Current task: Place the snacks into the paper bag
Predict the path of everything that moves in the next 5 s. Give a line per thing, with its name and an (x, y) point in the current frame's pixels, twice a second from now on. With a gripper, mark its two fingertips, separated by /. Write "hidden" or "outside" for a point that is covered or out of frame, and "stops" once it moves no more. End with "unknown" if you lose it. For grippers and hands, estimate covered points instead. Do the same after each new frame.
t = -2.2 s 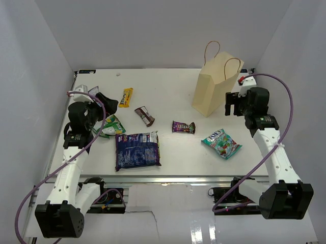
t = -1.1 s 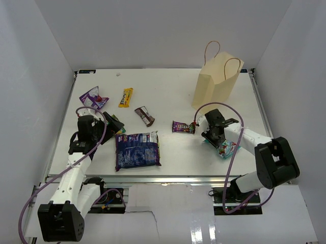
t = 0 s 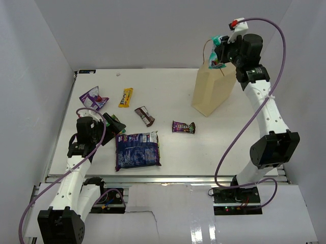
teal candy bag: (217, 52) (212, 55) (213, 52) (221, 52) hidden hidden (214, 84) stops
large dark blue chip bag: (138, 150) (138, 150) (138, 150) (138, 150) (138, 150) (138, 147) (139, 137) (141, 132) (141, 130) (142, 128) (160, 90)
robot's left gripper: (114, 134)/(125, 125) (115, 135)/(125, 126) (115, 136)/(126, 127) (113, 140)/(124, 130) (108, 150)/(120, 137) (127, 144)/(127, 144) (134, 124)/(135, 123) (139, 123)/(140, 123) (141, 121)/(142, 121) (139, 116)/(143, 116) (109, 86)/(123, 86)
robot's right gripper: (216, 49)/(219, 48) (210, 53)/(211, 51) (216, 44)/(218, 44) (213, 53)/(231, 53) (191, 91)/(199, 75) (187, 122)/(187, 106) (171, 141)/(169, 124) (145, 129)/(147, 117) (143, 132)/(143, 119) (143, 129)/(143, 128) (154, 111)/(154, 108)

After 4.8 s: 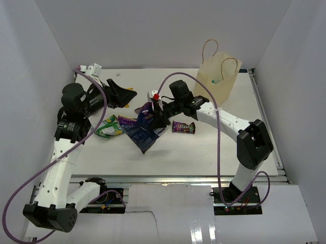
large dark blue chip bag: (144, 128) (177, 50) (203, 39) (210, 56) (209, 66) (215, 77) hidden (218, 79) stops
purple M&M's packet: (183, 128) (183, 128) (183, 128) (183, 128) (183, 128) (183, 128) (183, 128) (183, 128) (182, 126) (181, 105) (208, 61)
robot's left gripper: (126, 91)/(136, 92) (108, 98)/(122, 97) (111, 107)/(125, 104) (113, 110)/(126, 107) (114, 110)/(127, 108) (114, 110)/(127, 108) (114, 111)/(127, 108) (113, 128)/(125, 120) (107, 141)/(117, 129) (101, 144)/(110, 130) (100, 145)/(109, 131)
robot's right gripper: (148, 127)/(148, 125) (175, 55)/(176, 52) (223, 38)/(225, 35) (220, 56)/(222, 53) (216, 66)/(217, 63) (217, 68)/(221, 57) (205, 71)/(211, 57) (181, 140)/(185, 127) (180, 130)/(181, 121) (178, 105)/(178, 104) (212, 47)/(217, 46)

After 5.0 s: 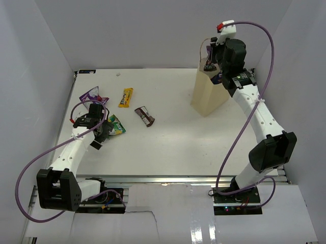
purple M&M's packet: (209, 58) hidden (215, 77) (215, 77) hidden (216, 78) (216, 78) hidden hidden hidden hidden
green snack bag: (110, 127) (110, 127) (111, 124) (115, 120) (142, 99) (181, 74) (201, 62) (211, 67) hidden hidden (214, 79)
robot's left gripper: (100, 145)/(109, 131) (98, 146)/(108, 132) (99, 138)/(107, 126) (108, 124)/(108, 124) (132, 99)/(132, 99) (178, 71)/(178, 71) (200, 58)/(200, 58) (211, 63)/(212, 63) (197, 58)/(211, 58) (113, 96)/(127, 89) (104, 130)/(118, 120)
robot's right gripper: (212, 47)/(217, 46) (196, 73)/(202, 64) (185, 107)/(185, 102) (185, 115)/(184, 110) (192, 93)/(193, 87) (209, 68)/(213, 62) (219, 64)/(224, 59) (220, 68)/(225, 63) (212, 77)/(216, 70) (158, 117)/(165, 108) (146, 119)/(154, 112)

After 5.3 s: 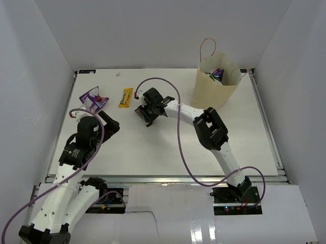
brown chocolate bar: (144, 116) (159, 89) (212, 74) (221, 79) hidden hidden hidden hidden hidden hidden hidden
yellow M&M's packet: (126, 98) (126, 98) (126, 98) (126, 98) (126, 98) (135, 96) (158, 91) (169, 89) stops
robot's left gripper: (103, 133)/(117, 123) (105, 132)/(119, 122) (114, 129)/(127, 120) (122, 119)/(135, 111) (120, 98)/(133, 98) (130, 101)/(130, 101) (166, 87)/(167, 87) (172, 90)/(172, 90) (170, 91)/(170, 91) (171, 91)/(170, 91) (162, 83)/(163, 82)
robot's right gripper: (147, 120)/(149, 118) (163, 94)/(164, 93) (209, 71)/(219, 64) (201, 84)/(206, 74) (190, 115)/(191, 106) (182, 119)/(183, 110) (176, 107)/(178, 96) (171, 101)/(177, 92) (163, 102)/(168, 96) (162, 99)/(164, 97) (164, 100)/(166, 98)

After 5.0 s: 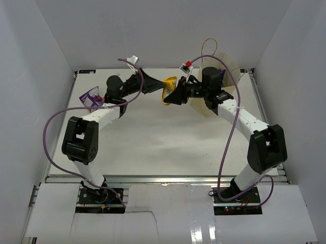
yellow M&M's packet: (169, 91) (195, 68) hidden hidden hidden hidden hidden hidden hidden hidden hidden
purple and white snack pouch: (94, 100) (94, 100) (94, 100) (94, 100) (95, 100) (99, 100) (121, 109) (145, 121) (149, 123) (159, 108) (188, 73)
robot's left gripper: (165, 85)/(165, 83) (120, 78)/(134, 74) (96, 104)/(110, 95) (84, 112)/(94, 102) (89, 98)/(99, 90) (96, 98)/(96, 98) (129, 107)/(129, 107) (145, 119)/(145, 119) (147, 119)/(147, 119) (144, 115)/(147, 115) (138, 107)/(145, 108)
robot's right gripper: (164, 100)/(165, 98) (189, 71)/(193, 68) (220, 64)/(231, 60) (201, 79)/(211, 65) (190, 104)/(194, 90) (186, 106)/(189, 93) (162, 118)/(162, 104) (149, 106)/(158, 102) (147, 114)/(154, 113) (150, 107)/(151, 107) (197, 53)/(197, 52)

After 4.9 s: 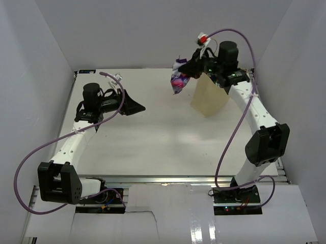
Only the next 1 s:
purple and white snack pouch: (180, 75) (208, 67) (220, 74)
robot's left gripper: (140, 106)/(145, 108) (135, 107)/(143, 108) (127, 104)/(138, 104)
robot's right gripper: (178, 69)/(178, 69) (224, 40)/(224, 40) (214, 57)/(231, 49)

